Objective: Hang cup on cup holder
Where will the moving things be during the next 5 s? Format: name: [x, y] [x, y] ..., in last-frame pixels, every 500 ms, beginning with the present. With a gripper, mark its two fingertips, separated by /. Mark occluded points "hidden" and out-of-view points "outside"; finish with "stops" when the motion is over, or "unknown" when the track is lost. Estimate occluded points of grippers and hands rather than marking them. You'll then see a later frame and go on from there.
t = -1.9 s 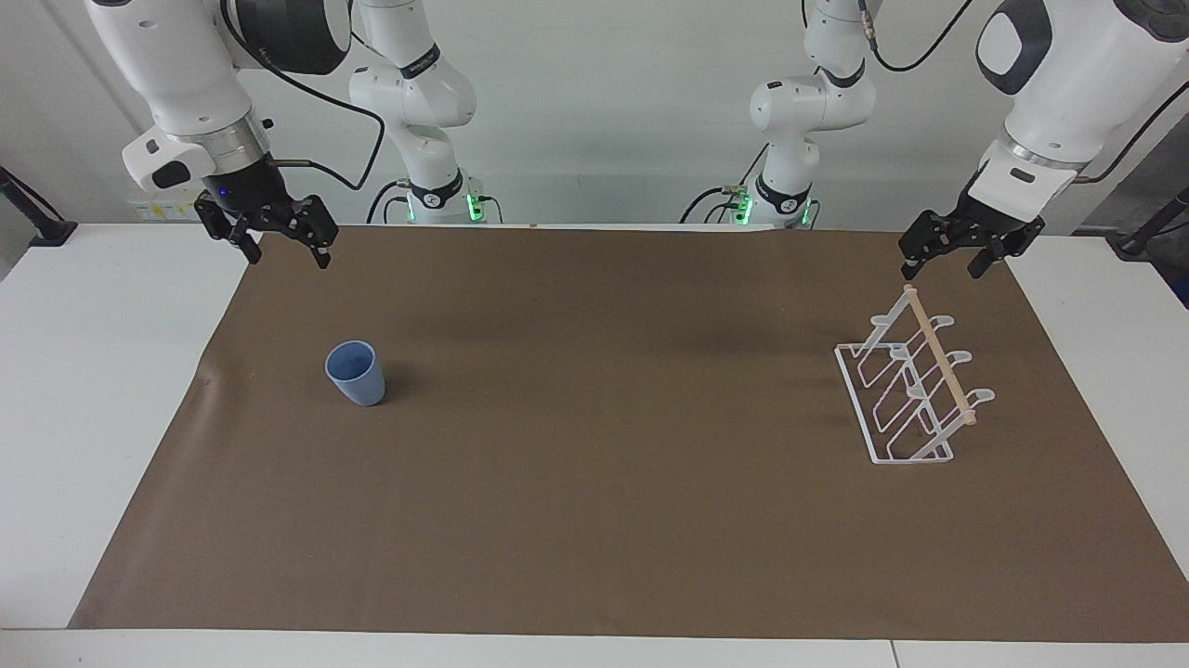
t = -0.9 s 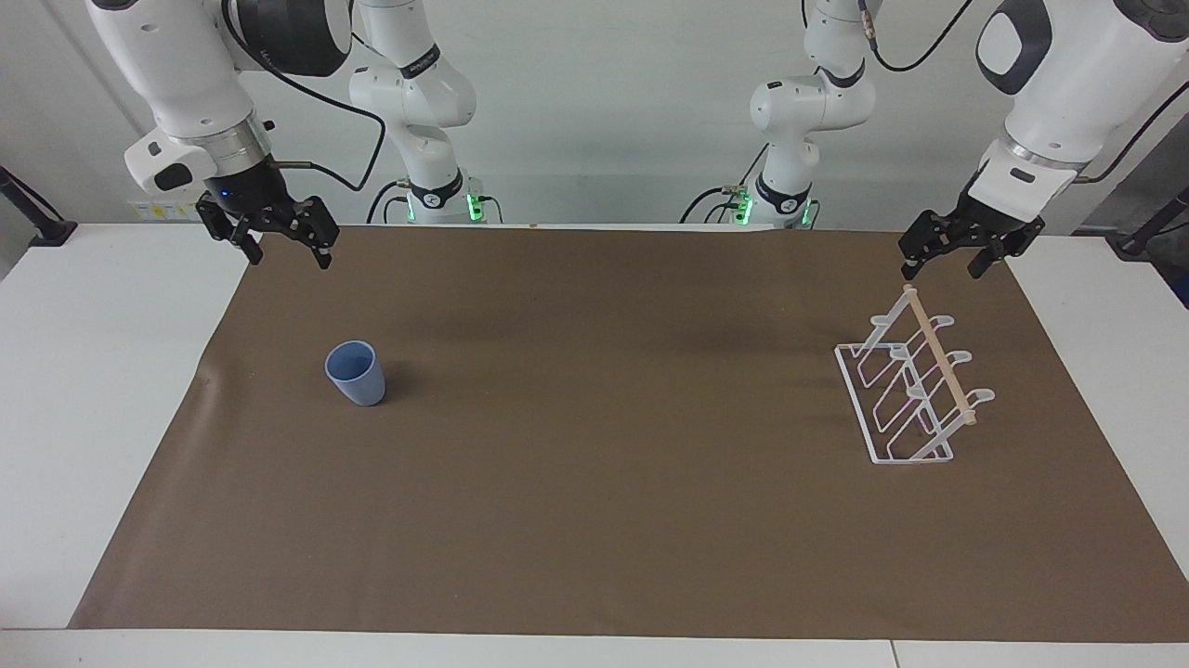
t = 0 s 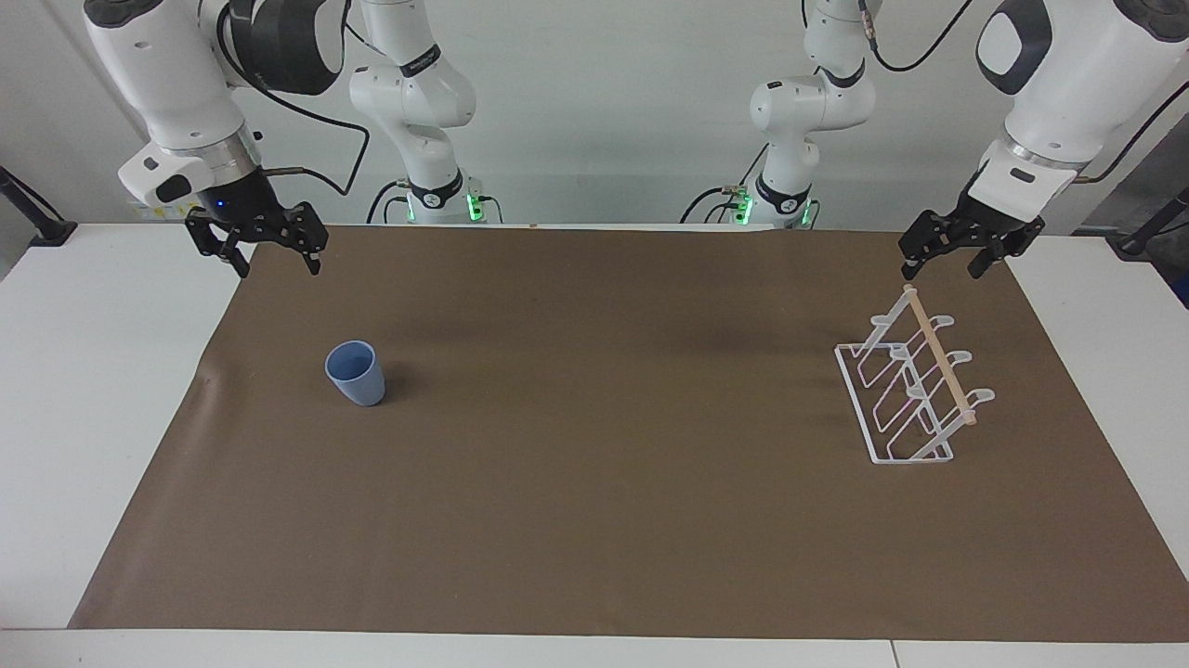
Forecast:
robot's right gripper: [248, 273]/[314, 271] [261, 290]/[323, 292] [302, 333]/[361, 335] [326, 364]/[381, 365] [345, 367]/[399, 365] [351, 366]/[404, 364] [354, 365]/[405, 364] [366, 369]/[401, 368] [381, 370]/[395, 369] stops

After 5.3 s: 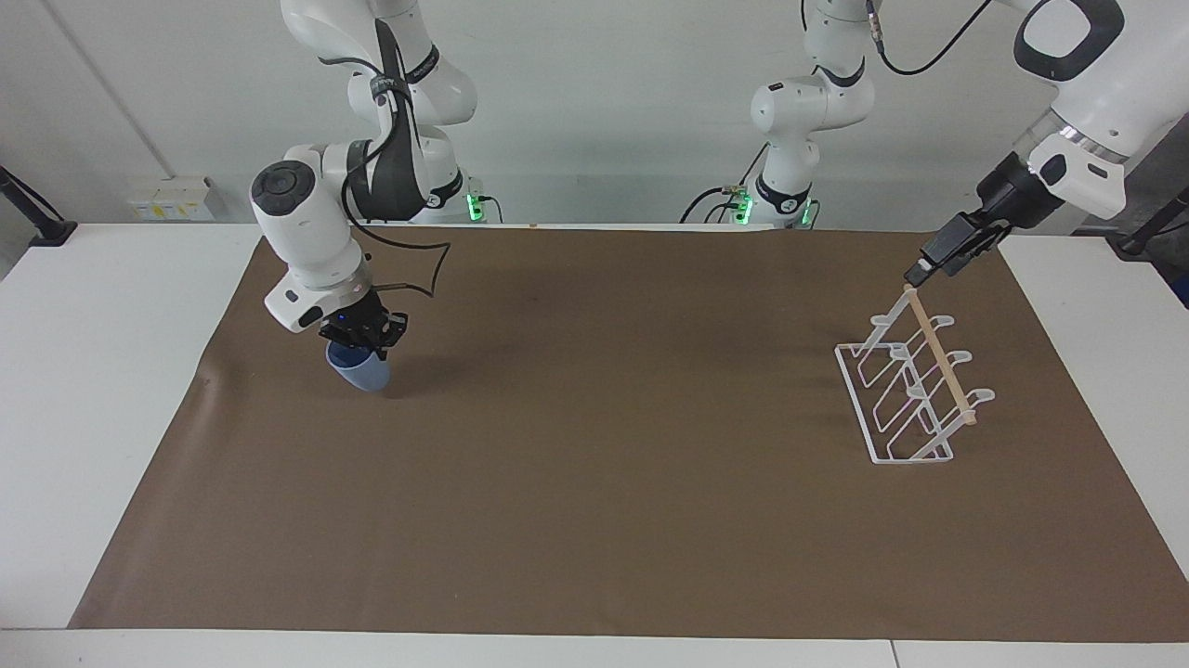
blue cup: [359, 362] [382, 315] [424, 285] [493, 266] [583, 246] [657, 213] [698, 193] stops
robot's left gripper: [915, 280]/[947, 269] [909, 290]/[911, 265] [894, 286]/[867, 247] [862, 273]/[830, 226] [778, 253]/[762, 204] [737, 243]/[728, 193] [727, 237]/[719, 187] [729, 232]/[720, 183] [726, 218]/[718, 181] stops
robot's right gripper: [380, 356]/[383, 356] [403, 302]/[407, 301] [442, 268]/[445, 267] [508, 246]/[511, 244] [594, 223]/[597, 221] [668, 187]/[670, 184] [711, 163]/[714, 160] stops

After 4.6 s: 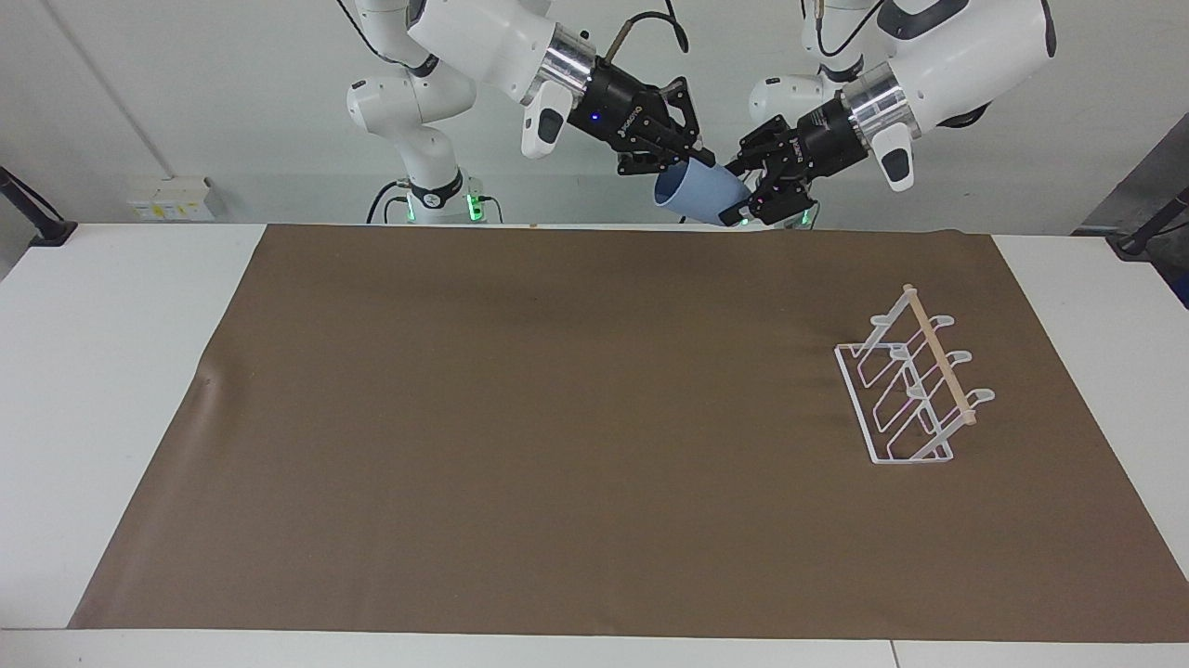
blue cup: [702, 191] [704, 193] [711, 192] [744, 223] [829, 262] [908, 300] [980, 338] [968, 351] [952, 356] [944, 362] [941, 367]
robot's left gripper: [726, 218]/[718, 181] [728, 219]/[721, 183] [734, 222]/[727, 186] [766, 247]/[760, 212] [854, 278]/[848, 246] [952, 298]/[953, 269] [1001, 349]/[1010, 317] [985, 364]/[1000, 332] [968, 368]/[985, 336] [956, 378]/[974, 346] [955, 381]/[974, 349]
robot's right gripper: [710, 165]/[713, 162] [711, 167]/[715, 163] [688, 182]/[726, 140] [680, 184]/[727, 132] [654, 209]/[706, 159] [588, 256]/[647, 215] [496, 296]/[560, 264] [423, 282]/[491, 259] [336, 257]/[407, 243] [292, 259]/[361, 251] [299, 259]/[366, 251]

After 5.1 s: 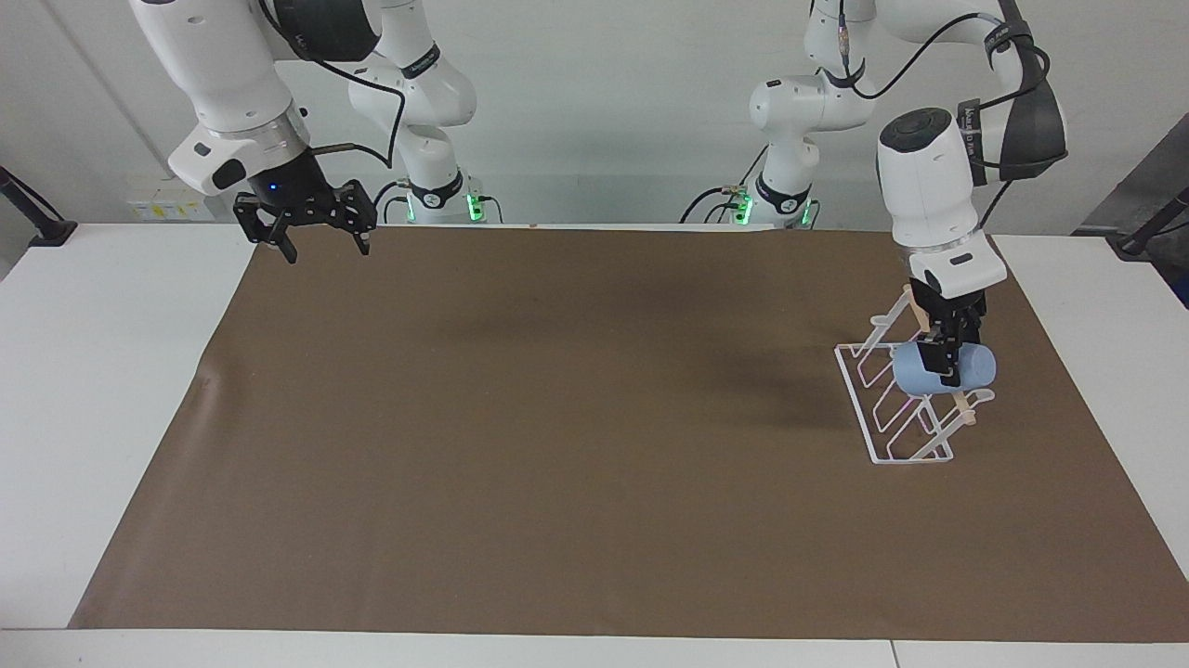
blue cup: [942, 367] [951, 367] [948, 369] [946, 369] [951, 373] [946, 380] [932, 385] [910, 409] [900, 418] stops
robot's left gripper: [956, 381]/[975, 349] [964, 380]/[983, 348] [961, 382]/[980, 350] [958, 383]/[978, 350] [965, 384]/[981, 350] [966, 391]/[981, 356] [947, 395]/[964, 362] [934, 400]/[956, 360] [924, 400]/[949, 360] [928, 381]/[956, 345] [926, 315]/[974, 293]
robot's right gripper: [296, 258]/[364, 251] [265, 255]/[329, 257] stops

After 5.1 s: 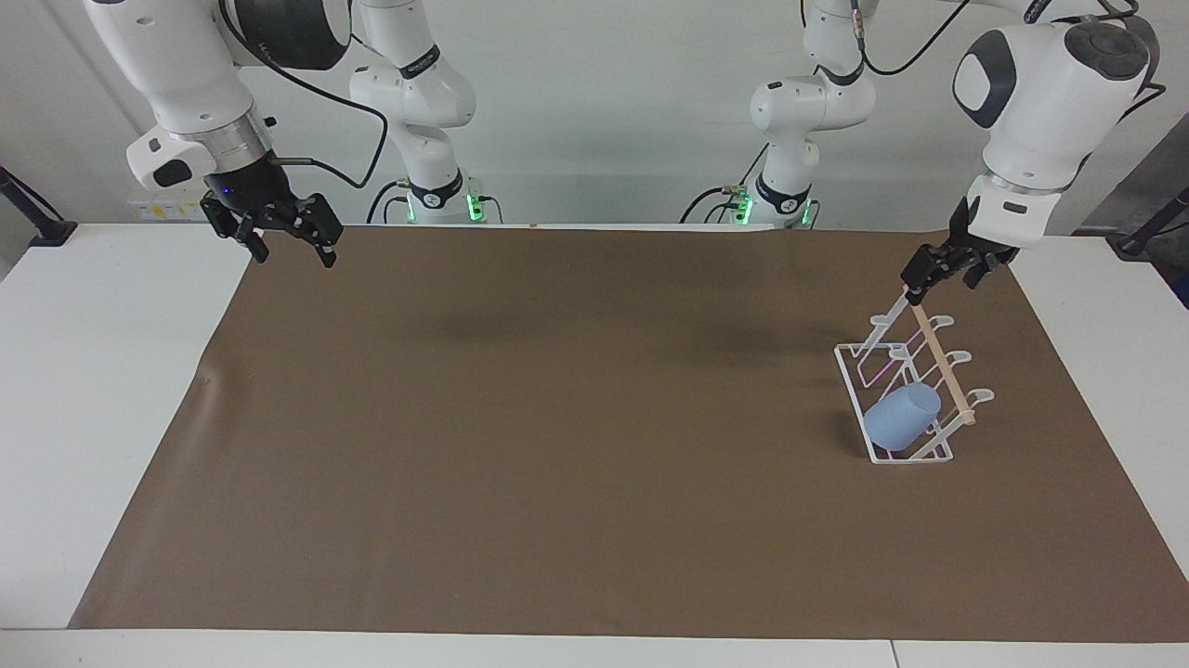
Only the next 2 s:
robot's left gripper: [918, 300]/[971, 283] [910, 268]/[972, 262] [910, 267]/[972, 262] [905, 253]/[968, 251] [906, 253]/[967, 250]

